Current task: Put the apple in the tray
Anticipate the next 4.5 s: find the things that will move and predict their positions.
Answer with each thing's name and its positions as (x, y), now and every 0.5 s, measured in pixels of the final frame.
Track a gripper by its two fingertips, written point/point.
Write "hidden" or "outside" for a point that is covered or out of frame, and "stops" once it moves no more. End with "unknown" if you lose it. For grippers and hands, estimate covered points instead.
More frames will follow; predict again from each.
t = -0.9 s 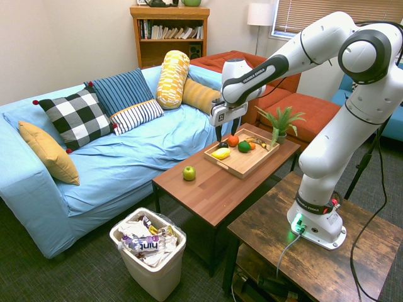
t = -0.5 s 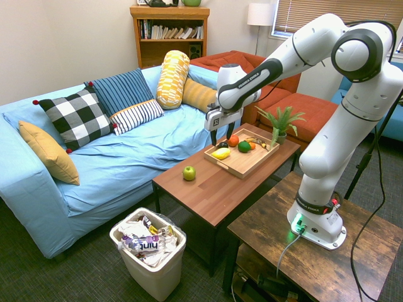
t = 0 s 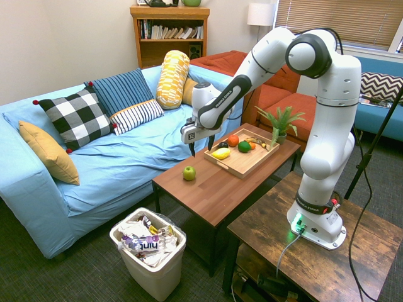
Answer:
green apple: (189, 173) (189, 173) (189, 173) (189, 173) (188, 173) (186, 174) (199, 154) (227, 143) (239, 149) (243, 155)
robot gripper: (194, 156)/(209, 150) (185, 162)/(201, 157) (182, 169)/(197, 163) (180, 175)/(195, 169) (180, 178)/(195, 172) (180, 177)/(192, 172) (192, 156)/(206, 152) (220, 146)/(234, 143) (233, 152)/(246, 148) (237, 157)/(250, 154)

